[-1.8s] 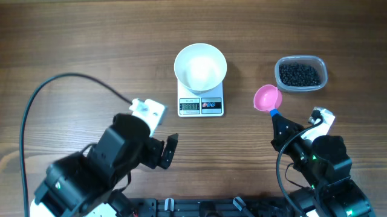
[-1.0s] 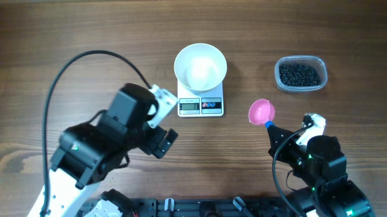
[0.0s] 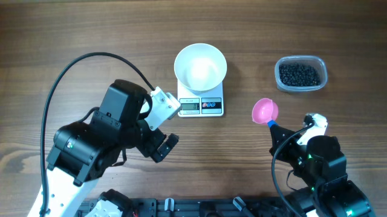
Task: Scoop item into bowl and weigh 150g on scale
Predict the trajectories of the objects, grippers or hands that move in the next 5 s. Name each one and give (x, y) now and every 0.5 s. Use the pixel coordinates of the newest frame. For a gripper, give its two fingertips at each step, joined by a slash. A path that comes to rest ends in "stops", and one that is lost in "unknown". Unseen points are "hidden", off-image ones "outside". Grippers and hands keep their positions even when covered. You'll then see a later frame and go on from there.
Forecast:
pink scoop with blue handle: (266, 114) (277, 112) (287, 105) (288, 104) (288, 103) (288, 103) (287, 95) hidden hidden hidden hidden
robot's left gripper: (152, 111)/(177, 139) (152, 111)/(177, 139) (152, 111)/(177, 139) (141, 100)/(167, 126) (142, 99)/(163, 127) stops
robot's right gripper: (272, 127)/(273, 127) (280, 124)/(281, 125) (290, 118)/(290, 118) (291, 117)/(291, 117) (291, 116)/(291, 117) (290, 116)/(291, 117) (289, 107)/(290, 107) (289, 71)/(289, 71) (309, 63)/(310, 63) stops

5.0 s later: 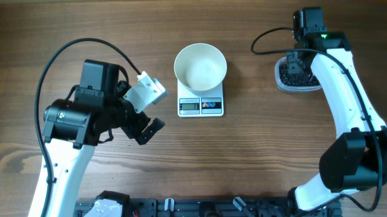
pink scoop with blue handle: hidden (316, 74) (314, 74) (310, 74) (307, 74) (305, 73) (304, 74) (304, 75) (305, 76) (307, 76) (309, 75)
robot's right gripper: (307, 65)/(308, 65) (312, 65)/(313, 65) (310, 68)/(311, 68) (304, 71)/(305, 71) (303, 73)/(304, 73) (305, 75)/(306, 75) (303, 81)/(304, 81) (302, 81)/(302, 81) (306, 82)/(307, 83) (311, 84)/(311, 84) (318, 85)/(319, 85)

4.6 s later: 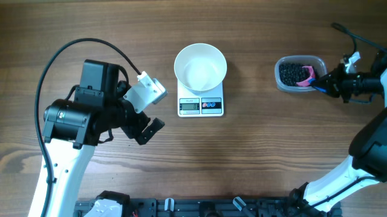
pink scoop with blue handle: (307, 77) (309, 75) (311, 73) (311, 70) (307, 64) (299, 58) (291, 52) (252, 56) (218, 59) (201, 63) (217, 49)
robot's right gripper: (312, 84)/(312, 85) (320, 85)/(320, 85) (320, 81)/(320, 82) (319, 79)/(319, 80) (320, 74)/(320, 74) (321, 69)/(321, 69) (299, 64)/(299, 65) (263, 63)/(263, 63) (231, 67)/(231, 67) (215, 70)/(215, 70) (226, 59)/(227, 59)

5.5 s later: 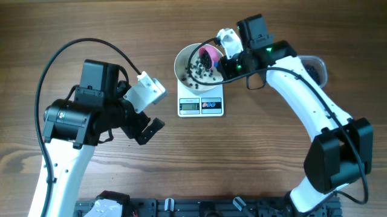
pink scoop with blue handle: (210, 57) (211, 56) (209, 57) hidden hidden hidden hidden (299, 78) (301, 78) (311, 77) (316, 76)
robot's right gripper: (219, 68)/(219, 67) (220, 64)/(221, 63) (218, 64)/(219, 64) (247, 48)/(248, 48) (312, 73)/(313, 73) (297, 85)/(298, 85) (294, 86)/(294, 86) (298, 86)/(299, 86) (305, 86)/(306, 86) (319, 87)/(320, 87) (323, 85)/(323, 85)

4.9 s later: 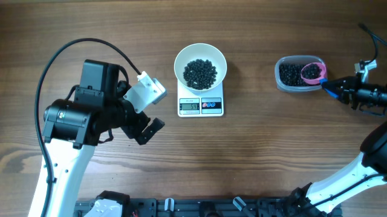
pink scoop with blue handle: (316, 76) (314, 74) (312, 72) (283, 67) (238, 64) (214, 61) (208, 56) (208, 56) (209, 54) (245, 49) hidden
robot's right gripper: (323, 85)/(323, 85) (322, 83)/(322, 83) (320, 83)/(320, 83) (297, 74)/(297, 75) (248, 72)/(248, 72) (221, 75)/(221, 75) (216, 66)/(216, 66) (218, 67)/(219, 67) (220, 61)/(220, 61) (224, 62)/(224, 61) (317, 73)/(317, 73)

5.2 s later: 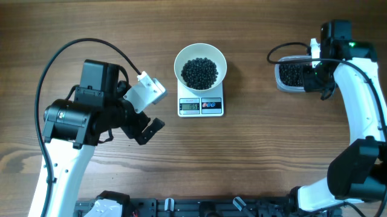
pink scoop with blue handle: hidden hidden (295, 75) (299, 75) (293, 69) (282, 60) (229, 57) (209, 61) (209, 50) (216, 40) (283, 59)
robot's right gripper: (315, 86)/(316, 86) (306, 90)/(307, 90) (293, 89)/(294, 89) (292, 86)/(293, 86) (309, 87)/(310, 87) (302, 78)/(302, 79) (229, 65)/(229, 65) (214, 77)/(215, 76) (222, 67)/(223, 67) (223, 63)/(223, 63) (302, 75)/(302, 75)

